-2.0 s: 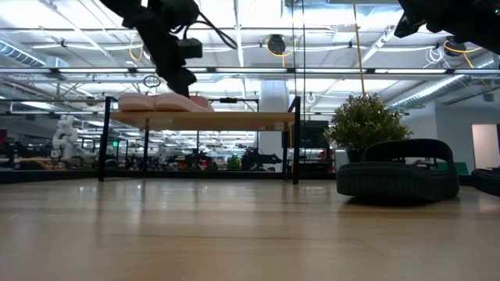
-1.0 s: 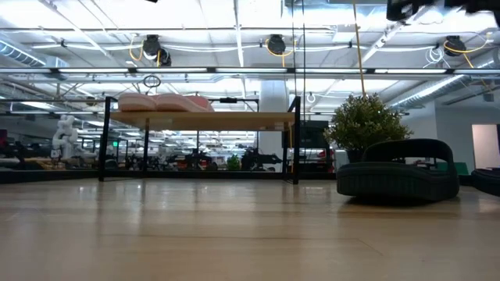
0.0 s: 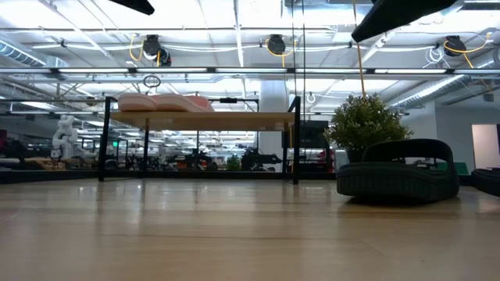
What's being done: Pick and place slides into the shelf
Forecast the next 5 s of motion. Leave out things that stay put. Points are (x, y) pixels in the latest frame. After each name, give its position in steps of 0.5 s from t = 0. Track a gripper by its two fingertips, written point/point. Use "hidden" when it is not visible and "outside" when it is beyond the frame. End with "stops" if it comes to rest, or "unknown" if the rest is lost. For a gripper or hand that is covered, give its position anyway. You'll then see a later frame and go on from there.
robot's right gripper: (358, 35)/(358, 35) (406, 74)/(396, 84) (415, 67)/(406, 81) (418, 82)/(416, 89) (391, 68)/(389, 77) (379, 43)/(372, 48) (402, 94)/(398, 88) (382, 102)/(380, 97) (388, 109)/(385, 104) (420, 124)/(416, 118) (409, 127)/(406, 121)

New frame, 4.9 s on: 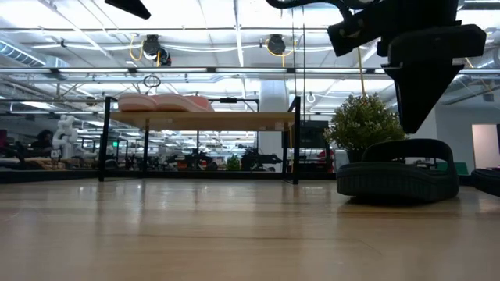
black slide sandal: (399, 172) (399, 172) (406, 172) (418, 170) (431, 134) (341, 39) (242, 44) (237, 41) (235, 56) (234, 72) (239, 85)
robot's left gripper: (149, 18)/(151, 18) (149, 18)/(151, 18) (149, 18)/(151, 18) (149, 18)/(151, 18) (149, 18)/(151, 18) (142, 18)/(145, 21) (128, 14)/(133, 16) (122, 12)/(127, 14) stops
robot's right gripper: (411, 128)/(408, 122) (408, 131)/(405, 125) (421, 145)/(418, 136) (421, 148)/(420, 145) (417, 124)/(417, 124) (327, 40)/(328, 40) (250, 33)/(250, 33) (249, 30)/(249, 30) (241, 51)/(241, 51) (244, 66)/(244, 66) (249, 81)/(249, 81)

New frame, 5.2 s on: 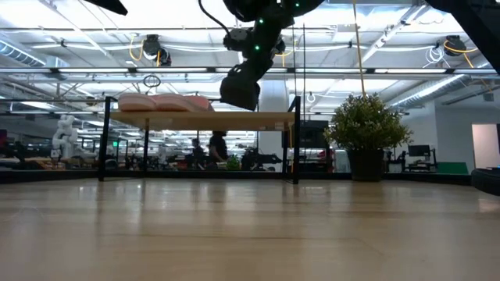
black slide sandal: (240, 89) (237, 93) (233, 97) (233, 98) (231, 97) (229, 97) (229, 98) stops
robot's right gripper: (250, 82)/(250, 82) (242, 94)/(242, 94) (242, 95)/(242, 94) (241, 95)/(242, 93) (233, 95)/(236, 92) (232, 95)/(236, 92) (229, 96)/(236, 88) (223, 89)/(231, 79) (228, 90)/(236, 80) stops

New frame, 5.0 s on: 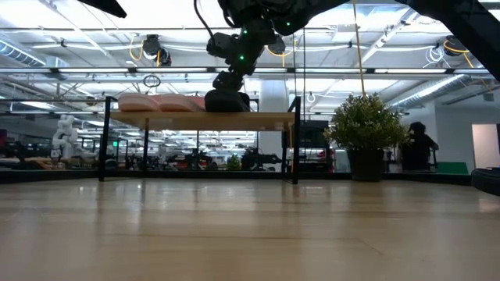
robot's left gripper: (122, 16)/(126, 17) (122, 16)/(126, 17) (122, 16)/(126, 17) (122, 16)/(126, 17) (122, 16)/(126, 17) (115, 23)/(119, 25) (113, 27)/(116, 28) (113, 27)/(117, 27) (117, 24)/(122, 22) (120, 21)/(125, 19) (126, 13)/(132, 10)
robot's right gripper: (227, 88)/(234, 78) (230, 88)/(237, 78) (227, 84)/(234, 74) (225, 78)/(232, 67) (230, 57)/(237, 45) (221, 16)/outside outside outside outside outside outside

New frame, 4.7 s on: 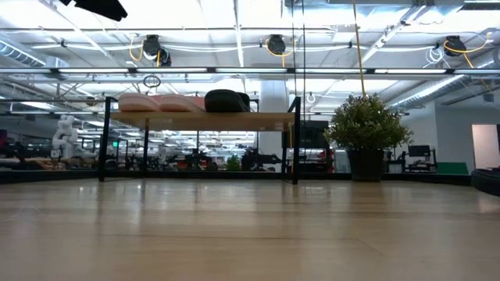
robot's left gripper: (121, 19)/(127, 17) (126, 13)/(132, 10) outside outside outside outside outside outside outside (410, 20)/outside (468, 91)/outside

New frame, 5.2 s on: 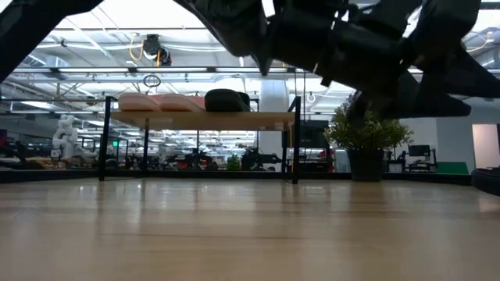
robot's left gripper: (470, 107)/outside (486, 122)/outside (466, 129)/(498, 122) (364, 112)/(382, 113) (335, 108)/(349, 110) (321, 53)/(334, 51) outside outside stops

